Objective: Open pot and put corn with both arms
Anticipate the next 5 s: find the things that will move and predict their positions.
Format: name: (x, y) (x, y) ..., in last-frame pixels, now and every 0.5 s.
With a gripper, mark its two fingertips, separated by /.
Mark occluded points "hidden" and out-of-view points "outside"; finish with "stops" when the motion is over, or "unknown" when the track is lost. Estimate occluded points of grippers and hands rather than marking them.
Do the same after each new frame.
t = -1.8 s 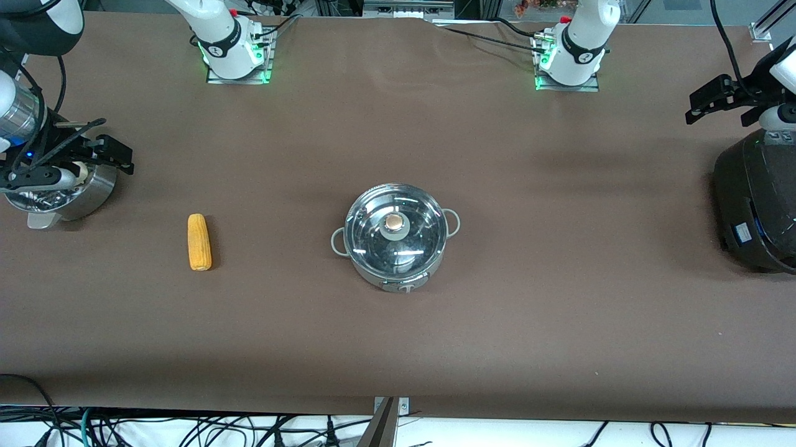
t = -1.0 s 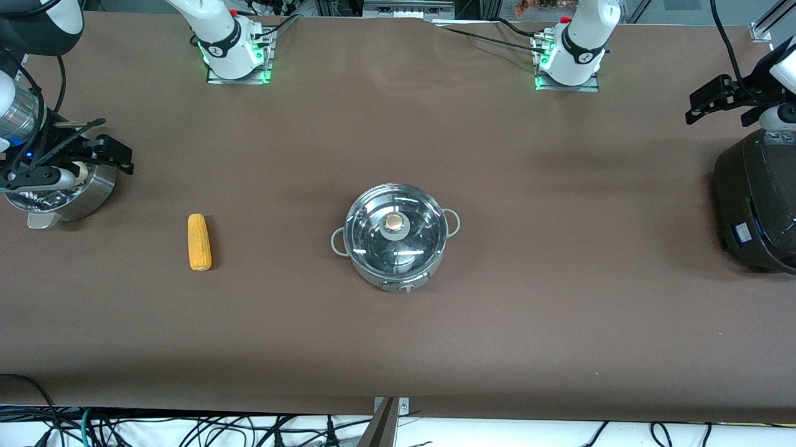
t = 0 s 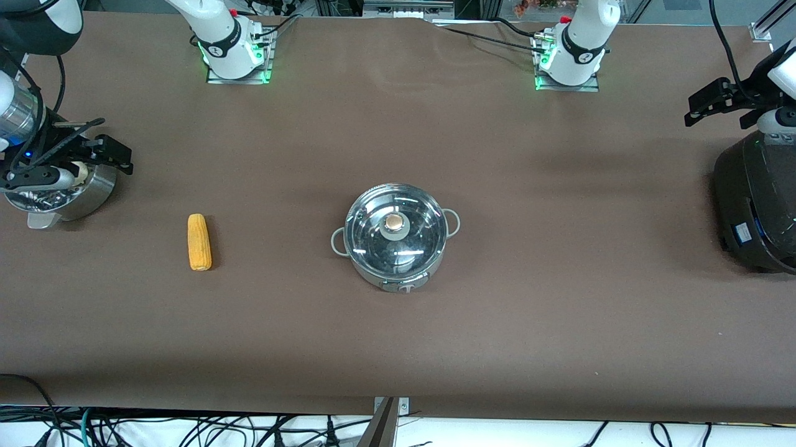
robot's left gripper: (688, 121)/(739, 123) (689, 126)/(739, 128) (682, 127)/(733, 128) (577, 145)/(623, 144) (478, 169)/(521, 165) (411, 199)/(450, 194) (388, 215)/(426, 212) (378, 221)/(415, 219) (380, 228)/(415, 226) (383, 225)/(409, 223) (387, 222)/(407, 220)
robot's right gripper: (79, 173)/(128, 170) (78, 173)/(128, 170) (78, 173)/(128, 170) (78, 173)/(127, 170) (79, 177)/(127, 176) (99, 217)/(145, 215) (127, 251)/(168, 248) (154, 259)/(190, 255) (171, 254)/(205, 248) (182, 247)/(212, 241) (191, 247)/(207, 243)

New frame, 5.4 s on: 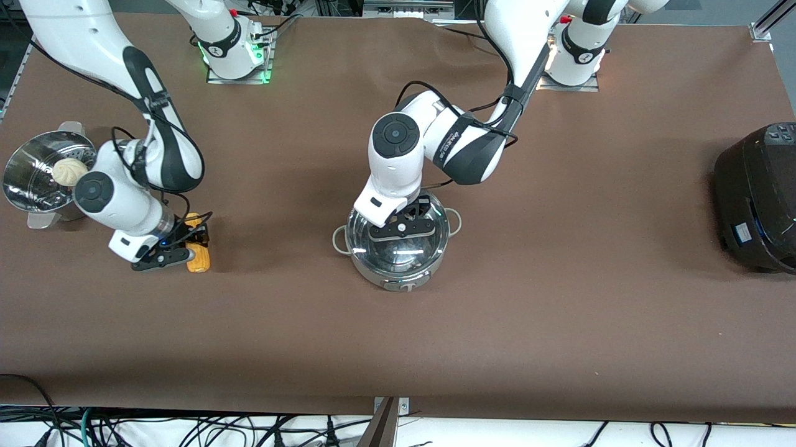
yellow corn cob: (197, 242) (167, 231) (188, 214) (265, 197) (353, 192) (375, 206) (394, 221) (395, 235) (399, 230) stops
glass pot lid: (397, 228) (405, 221) (446, 218) (529, 219) (599, 224) (597, 234) (595, 243) stops
robot's left gripper: (387, 222)/(406, 220) (394, 209)/(413, 206) (424, 207)/(445, 203) (525, 214)/(548, 213) (595, 217)/(615, 219) (602, 227)/(621, 229) (592, 238)/(610, 241) (591, 237)/(608, 240) (592, 225)/(626, 231) (642, 184)/(683, 191) (702, 107)/(754, 115)
robot's right gripper: (187, 247)/(203, 243) (156, 236)/(169, 233) (175, 220)/(190, 217) (254, 201)/(268, 200) (344, 197)/(359, 195) (379, 209)/(392, 208) (388, 221)/(399, 220) (376, 230)/(407, 226) (359, 228)/(397, 223) (247, 224)/(293, 218) (153, 209)/(202, 210)

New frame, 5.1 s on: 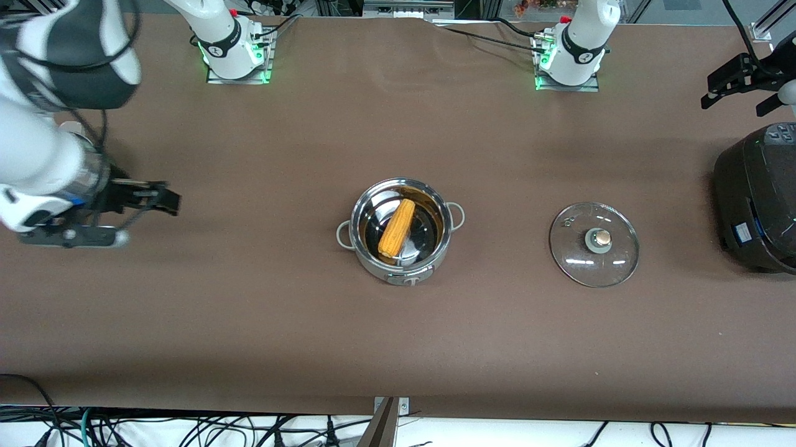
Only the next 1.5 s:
robot's right gripper: (123, 208)/(172, 211) (82, 204)/(130, 207) (61, 178)/(109, 179) (69, 182)/(117, 183)

